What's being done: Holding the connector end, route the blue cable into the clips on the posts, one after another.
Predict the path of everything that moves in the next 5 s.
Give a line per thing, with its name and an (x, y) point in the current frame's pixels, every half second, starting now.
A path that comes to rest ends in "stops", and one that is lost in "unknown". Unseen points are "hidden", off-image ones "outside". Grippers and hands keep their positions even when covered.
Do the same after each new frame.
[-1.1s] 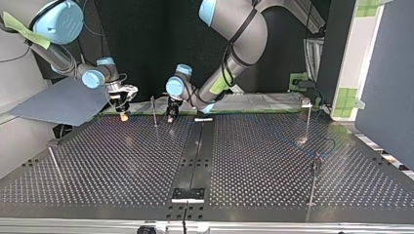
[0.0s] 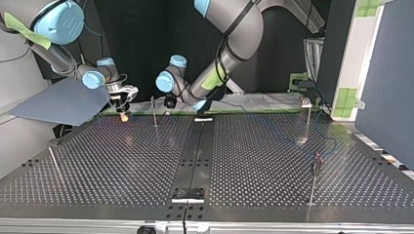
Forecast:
blue cable: (250, 114) (248, 110) (244, 109) stops
robot's left gripper: (168, 109) (161, 99) (158, 88) (155, 93) (155, 94) (155, 93) (154, 89) (152, 93) (155, 94) (160, 93) (162, 89)

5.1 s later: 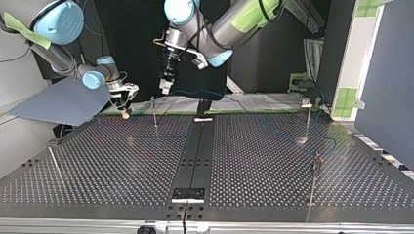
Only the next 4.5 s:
blue cable: (243, 109) (243, 109) (238, 112) (234, 119) (230, 121) stops
robot's left gripper: (163, 87) (173, 77) (185, 66) (199, 53) (211, 41) stops
robot's right gripper: (128, 113) (124, 112) (113, 114) (104, 120) (96, 127) stops

